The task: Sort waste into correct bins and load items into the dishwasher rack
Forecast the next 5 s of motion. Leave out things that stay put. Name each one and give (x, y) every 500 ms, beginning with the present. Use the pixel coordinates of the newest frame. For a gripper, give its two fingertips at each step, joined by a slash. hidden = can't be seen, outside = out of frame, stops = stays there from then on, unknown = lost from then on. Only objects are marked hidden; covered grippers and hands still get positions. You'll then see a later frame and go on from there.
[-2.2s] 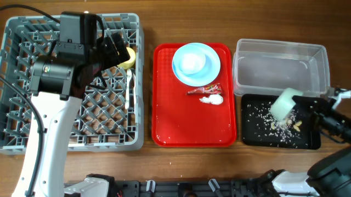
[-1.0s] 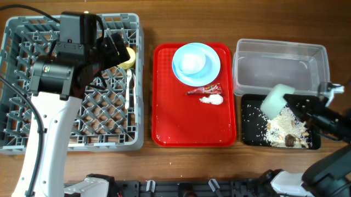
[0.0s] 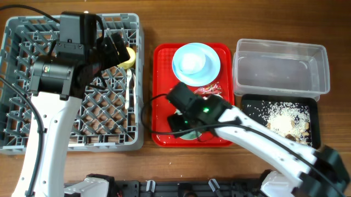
green bowl: (188, 124) (188, 123) (188, 123) (186, 122) (184, 121) (181, 120) stops
light blue bowl: (190, 60) (190, 60) (190, 60) (188, 59) (186, 58) (184, 57) stops
light blue plate: (196, 65) (196, 65) (196, 65) (195, 64) (193, 63) (191, 62) stops
crumpled white napkin: (212, 100) (212, 100) (212, 100) (211, 99) (208, 98) (206, 97) stops
red tray: (194, 95) (194, 95) (194, 95) (192, 94) (190, 93) (187, 92) stops
clear plastic bin: (281, 68) (281, 68) (281, 68) (280, 68) (279, 68) (277, 68) (275, 67) stops
black tray: (281, 121) (280, 121) (280, 121) (280, 121) (280, 121) (281, 121) (281, 121) (277, 122) (271, 122) stops
rice and food scraps: (287, 124) (287, 124) (287, 124) (286, 125) (285, 125) (285, 125) (285, 126) (282, 128) (277, 129) stops
robot's right gripper: (172, 127)/(188, 120) (215, 119)/(231, 119) (219, 111)/(235, 112) (215, 111)/(229, 110) (244, 65)/(244, 65) (234, 70)/(235, 70) (255, 69)/(263, 71) (249, 128)/(249, 128) (233, 133)/(233, 133) (235, 117)/(240, 118) (233, 109)/(238, 110)

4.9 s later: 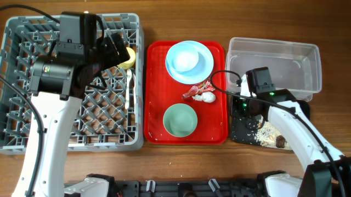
crumpled white napkin: (205, 97) (205, 97) (205, 97) (205, 97) (205, 97) (205, 97) (205, 97) hidden (207, 102) (210, 105) (236, 74)
robot's right gripper: (230, 110)/(235, 110) (233, 110)/(237, 111) (235, 112)/(235, 112) (235, 113)/(237, 113) (231, 111)/(238, 111) (222, 117)/(228, 116) (203, 91)/(211, 89) (202, 98)/(205, 97) (208, 86)/(224, 83) (207, 103)/(209, 102) (249, 57)/(279, 59)

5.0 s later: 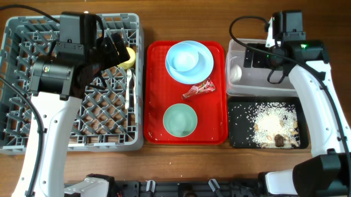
green bowl: (180, 120) (180, 120) (180, 120) (180, 120) (180, 120) (180, 120) (180, 120) (180, 120) (172, 114) (174, 114) (160, 112)
red wrapper: (200, 89) (200, 89) (200, 89) (206, 88) (233, 73) (239, 68) stops
crumpled white napkin: (236, 74) (242, 82) hidden (242, 82) stops
robot's left gripper: (91, 57)/(122, 46) (91, 57)/(122, 46) (91, 57)/(122, 46) (91, 57)/(122, 46) (91, 57)/(122, 46) (91, 57)/(122, 46) (119, 76)/(131, 72) (187, 124)/(194, 125) (193, 130)/(197, 131) (190, 118)/(194, 119) (187, 122)/(190, 123)
robot's right gripper: (249, 57)/(279, 59) (188, 78)/(212, 74) (179, 82)/(202, 91) (193, 94)/(200, 97) (247, 64)/(255, 71) (254, 60)/(280, 74) stops

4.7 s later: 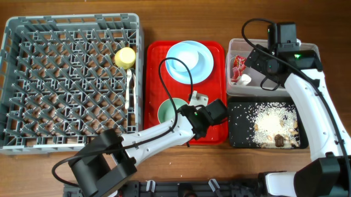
green bowl: (174, 114) (151, 110) (130, 107) (123, 114) (122, 120) (122, 120) (122, 120) (122, 120) (122, 120) (122, 120) hidden
light blue bowl: (183, 57) (183, 57) (183, 57) (183, 57) (183, 57) (183, 57) (181, 59) (161, 65) (138, 72) (117, 78) (115, 79)
light blue plate: (189, 62) (189, 62) (189, 62) (189, 62) (189, 62) (189, 62) (189, 62) (189, 63) (190, 63) (190, 63) (189, 73)
robot's left gripper: (189, 121)/(192, 122) (185, 126)/(185, 126) (131, 104)/(131, 104) (108, 115)/(111, 105) (106, 66)/(123, 73) (180, 63)/(199, 66) (194, 64)/(199, 67) (142, 49)/(142, 49) (119, 68)/(119, 68) (95, 72)/(106, 57) (173, 52)/(198, 56)

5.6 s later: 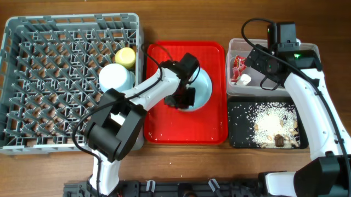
light blue plate: (188, 89) (185, 99) (184, 99) (167, 81) (146, 59) (125, 36) (91, 43) (85, 44) (92, 43) (94, 43) (100, 43)
robot's left gripper: (184, 107)/(187, 107) (167, 98)/(188, 100) (154, 93)/(169, 94) (169, 98)/(170, 98) (168, 80)/(168, 80) (93, 39)/(93, 39) (58, 48)/(58, 48) (71, 43)/(78, 43) (116, 47)/(133, 52) (69, 49)/(95, 44) (96, 47)/(102, 47)

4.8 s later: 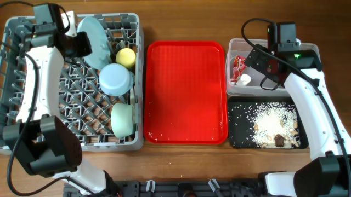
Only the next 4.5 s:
green bowl: (122, 120) (119, 125) (116, 128) (116, 128) (118, 128) (124, 126) (124, 121) stops
light blue plate: (94, 43) (110, 43) (119, 43) (119, 43) (118, 43) (114, 42) (117, 37) stops
yellow cup: (125, 57) (128, 62) (129, 65) (129, 65) (129, 65) (127, 62) (129, 58) stops
robot's left gripper: (84, 48)/(89, 47) (118, 48)/(141, 52) (125, 89)/(134, 88) (138, 90)/(150, 90) (137, 97)/(139, 97) (140, 92)/(141, 92) (139, 87)/(142, 88) (83, 45)/(116, 35) stops
robot's right gripper: (254, 59)/(279, 74) (254, 59)/(279, 74) (254, 59)/(279, 74) (254, 59)/(279, 74) (254, 59)/(279, 74) (254, 59)/(279, 74) (254, 59)/(279, 74) (254, 59)/(279, 74) (256, 53)/(284, 68) (320, 109)/(347, 119)

